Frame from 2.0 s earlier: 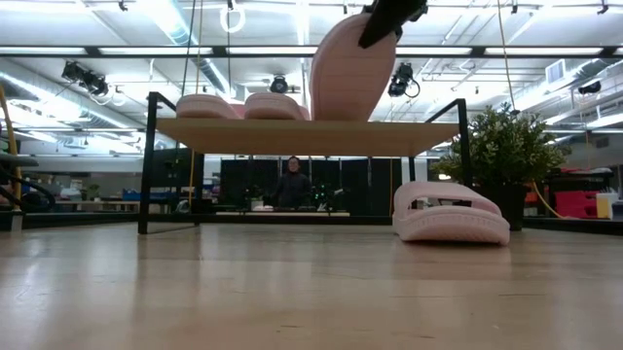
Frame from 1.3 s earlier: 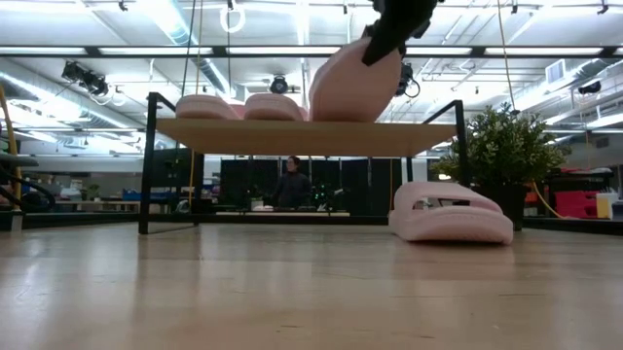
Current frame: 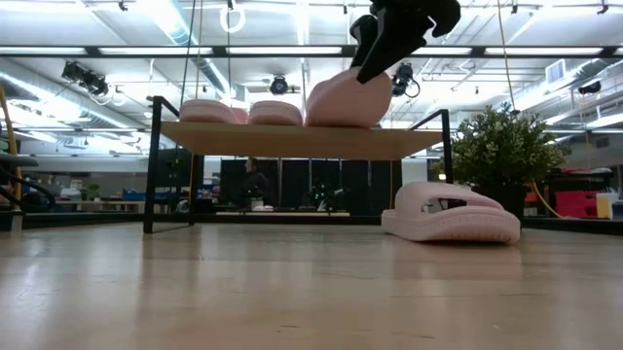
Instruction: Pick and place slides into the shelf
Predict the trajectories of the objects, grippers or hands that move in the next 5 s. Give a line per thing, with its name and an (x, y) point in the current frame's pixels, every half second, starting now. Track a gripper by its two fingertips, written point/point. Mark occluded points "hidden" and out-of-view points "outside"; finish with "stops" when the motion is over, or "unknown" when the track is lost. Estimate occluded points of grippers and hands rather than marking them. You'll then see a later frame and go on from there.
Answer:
robot's right gripper: (358, 80)/(347, 83) (358, 83)/(347, 84) (360, 80)/(349, 81) (386, 59)/(373, 63) (459, 61)/(443, 76) (488, 126)/(472, 135) (481, 152)/(461, 143) (475, 177)/(456, 161) (463, 209)/(446, 185) (445, 206)/(440, 193) (450, 177)/(450, 176)

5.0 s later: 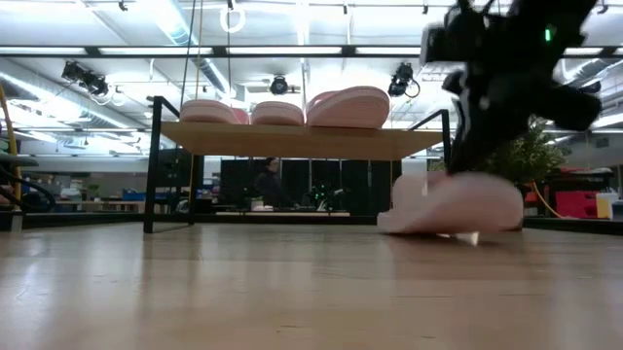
pink slide sandal: (451, 204) (493, 135) (521, 79) (488, 49) (449, 39) (421, 32) (410, 45) (400, 59) (398, 71) (399, 80) (404, 88)
robot's right gripper: (450, 177)/(450, 176) (481, 84)/(481, 84) outside outside outside outside outside (397, 27)/(397, 27) (396, 41)/(396, 41) (396, 56)/(396, 56) (397, 59)/(397, 59)

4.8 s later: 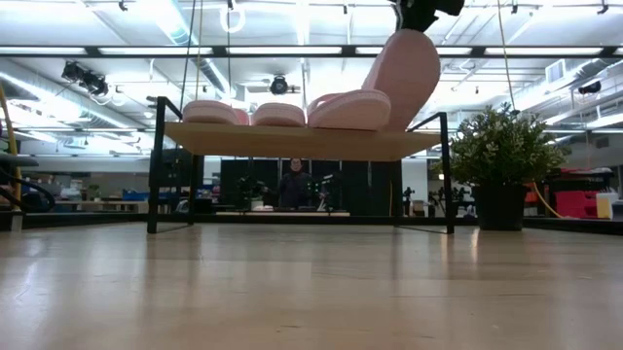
pink slide sandal: (399, 83) (411, 95) (409, 95) (409, 96) (413, 104) stops
robot's right gripper: (396, 58)/(396, 58) (409, 74)/(409, 74) (411, 93)/(411, 93) (396, 79)/(396, 79) (400, 86)/(398, 86) (412, 90)/(405, 88) (405, 91)/(398, 87) (407, 80)/(397, 75) (428, 59)/(412, 58) (426, 79)/(407, 73) (429, 101)/(415, 92)

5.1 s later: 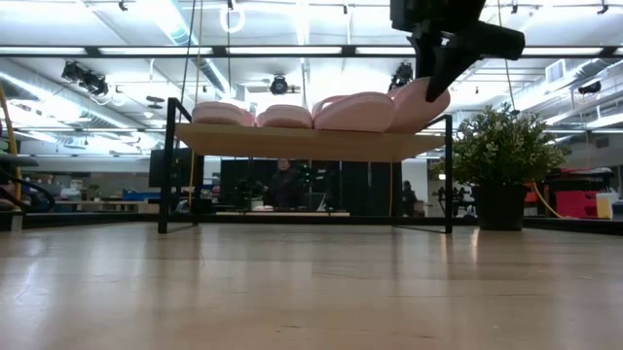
pink slide sandal: (354, 114) (347, 112) stops
pink slide sandal: (414, 107) (407, 105) (400, 104) (404, 111) (410, 116) stops
robot's right gripper: (429, 102)/(418, 95) (412, 94)/(410, 93) (404, 93)/(403, 92) (412, 107)/(407, 104) (422, 115)/(411, 111) (432, 103)/(418, 98) (403, 6)/(391, 22) (401, 22)/(400, 23) outside outside outside

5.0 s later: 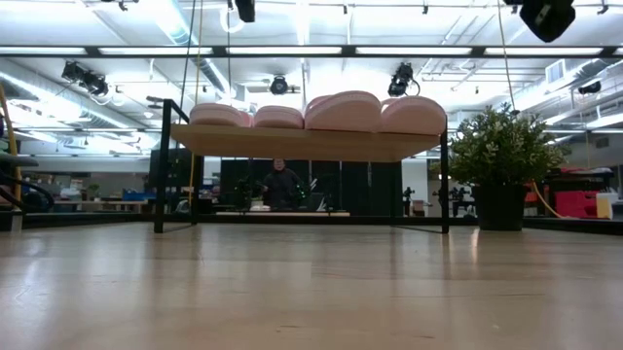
robot's left gripper: outside outside outside outside outside (155, 3)/(155, 3) (159, 15)/(159, 15) (164, 59)/(164, 59) (161, 89)/(161, 89) (162, 97)/(161, 96) (164, 101)/(162, 98)
robot's right gripper: outside outside (482, 5)/(482, 5) (477, 12)/(477, 12) (478, 11)/(478, 11) (479, 11)/(479, 11) (479, 11)/(479, 11) (483, 20)/(483, 20) (484, 21)/(484, 21) (497, 11)/(497, 11) (496, 14)/(496, 14)

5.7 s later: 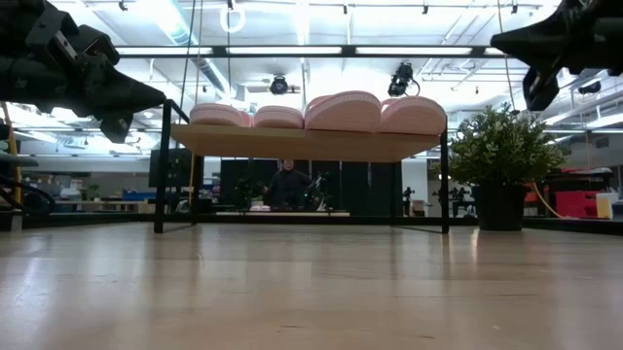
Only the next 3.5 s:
robot's right gripper: (491, 39)/(491, 39) (495, 41)/(495, 41) (496, 42)/(496, 42) (499, 58)/(499, 58) (502, 69)/(502, 69) stops

